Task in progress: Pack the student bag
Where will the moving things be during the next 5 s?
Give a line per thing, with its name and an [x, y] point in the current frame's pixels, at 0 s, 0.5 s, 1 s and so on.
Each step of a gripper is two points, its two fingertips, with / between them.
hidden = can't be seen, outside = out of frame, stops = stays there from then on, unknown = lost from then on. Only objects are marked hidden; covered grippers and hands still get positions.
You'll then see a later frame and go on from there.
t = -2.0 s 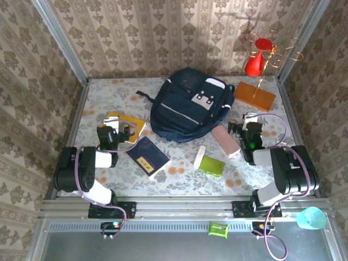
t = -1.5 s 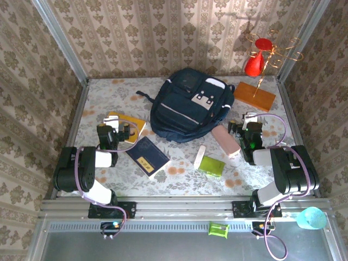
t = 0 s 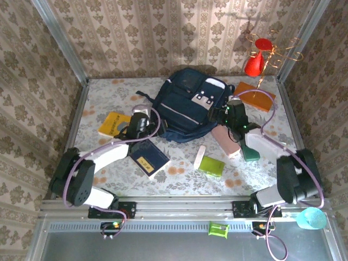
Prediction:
navy backpack: [191, 105] [192, 105] [192, 105] [187, 105] [185, 106] [184, 107] [180, 109] [179, 109] [178, 109] [176, 110] [173, 111]
yellow book: [122, 127] [122, 127] [122, 127] [117, 128] [115, 128] [115, 128] [113, 127] stops
left gripper: [166, 121]/[167, 129] [168, 125]/[169, 132] [162, 124]/[163, 128] [160, 116]/[162, 119] [179, 120]/[180, 123] [185, 120]/[186, 123] [177, 118]/[177, 121] [174, 118]/[175, 120] [173, 117]/[174, 119] [172, 123]/[172, 127] [179, 140]/[180, 144]
right gripper: [210, 108]/[208, 118] [221, 108]/[219, 114] [220, 111]/[219, 114] [207, 107]/[206, 110] [200, 106]/[199, 108] [199, 105]/[198, 109] [199, 105]/[197, 113] [198, 106]/[196, 113] [197, 107]/[195, 111] [194, 109]/[192, 111] [190, 110]/[189, 113]

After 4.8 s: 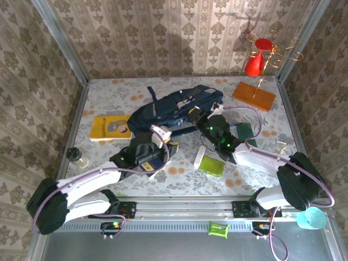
navy backpack: [173, 110] [173, 111] [173, 111] [173, 111] [173, 111] [177, 108] [182, 106] [181, 106] [180, 106] [180, 106] [184, 108]
left gripper: [178, 142]/[178, 146] [181, 135]/[182, 141] [179, 128]/[181, 133] [179, 126]/[180, 130] [179, 126]/[180, 130] [171, 128]/[171, 132] [162, 135]/[162, 137] [164, 138]/[164, 140] [168, 140]/[169, 142] [169, 140]/[170, 142] [163, 138]/[164, 141]
right gripper: [190, 110]/[189, 113] [190, 110]/[189, 113] [190, 110]/[189, 112] [190, 109]/[189, 112] [189, 110]/[188, 112] [194, 111]/[192, 114] [202, 112]/[201, 115] [199, 117]/[197, 123] [193, 123]/[190, 131] [188, 127]/[186, 132] [197, 127]/[196, 130]

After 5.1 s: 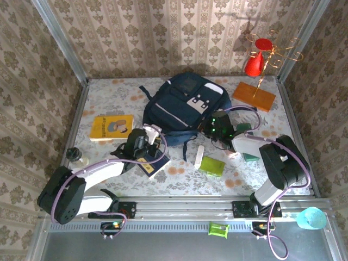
left gripper: [162, 138]/[162, 140] [162, 139]/[163, 141] [165, 140]/[166, 142] [167, 141]/[168, 143] [163, 140]/[164, 143] [162, 141]/[163, 143] [167, 142]/[167, 144] [165, 140]/[165, 142] [158, 135]/[158, 137] [152, 130]/[153, 133] [159, 129]/[159, 132]
right gripper: [200, 127]/[198, 129] [204, 113]/[202, 117] [194, 123]/[193, 126] [189, 130]/[188, 133] [199, 127]/[198, 130] [205, 119]/[204, 125] [199, 125]/[196, 132] [200, 127]/[199, 130] [205, 122]/[204, 124] [209, 116]/[209, 119] [209, 111]/[206, 119]

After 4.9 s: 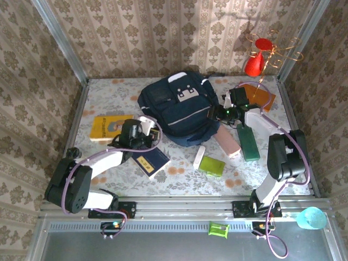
left gripper: [158, 129]/[159, 132] [160, 129]/[160, 132] [159, 129]/[159, 132] [150, 126]/[150, 130] [150, 122]/[151, 132] [166, 123]/[166, 132] [173, 124]/[172, 134] [177, 125]/[175, 136] [177, 125]/[175, 136] [177, 126]/[175, 136] [179, 127]/[177, 133]
right gripper: [210, 108]/[207, 117] [204, 122]/[203, 128] [201, 132]/[200, 135] [205, 127]/[203, 130] [203, 126]/[202, 129] [195, 128]/[194, 132] [201, 121]/[199, 128] [205, 116]/[202, 125] [207, 114]/[204, 120] [208, 112]/[205, 117] [207, 112]/[205, 116]

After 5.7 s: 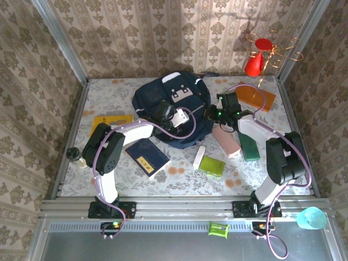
left gripper: [181, 128]/[180, 130] [175, 116]/[174, 119] [169, 108]/[169, 110] [170, 107]/[170, 110] [173, 110]/[173, 113] [172, 110]/[172, 113] [168, 107]/[168, 109] [162, 99]/[162, 101] [159, 93]/[159, 97] [159, 93]/[159, 102] [156, 103]/[157, 113]
right gripper: [206, 112]/[204, 115] [199, 110]/[197, 117] [191, 107]/[189, 117] [185, 104]/[183, 113] [189, 103]/[188, 110] [200, 108]/[199, 112] [199, 101]/[198, 104] [200, 97]/[198, 101] [206, 104]/[203, 111] [201, 129]/[201, 140] [186, 141]/[188, 151]

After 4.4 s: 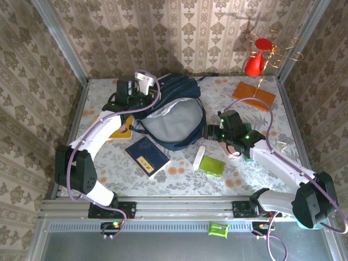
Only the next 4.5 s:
dark blue book: [148, 157] [148, 157] [148, 157] [148, 157] [148, 157] [147, 158] [148, 157] [158, 147] [175, 130] [193, 114]
left gripper: [160, 91]/[160, 100] [157, 101]/[157, 110] [154, 111]/[155, 121] [144, 136]/[146, 145] [139, 152]/[142, 160] [137, 154]/[140, 161] [135, 152]/[139, 159] [141, 146]/[144, 154] [150, 138]/[153, 146] [160, 130]/[161, 138]
right gripper: [204, 126]/[204, 138] [189, 139]/[190, 149] [174, 151]/[177, 161] [157, 153]/[160, 163] [150, 151]/[153, 161] [152, 150]/[154, 157] [153, 150]/[154, 154] [164, 142]/[164, 146] [182, 129]/[183, 132] [201, 115]/[201, 118]

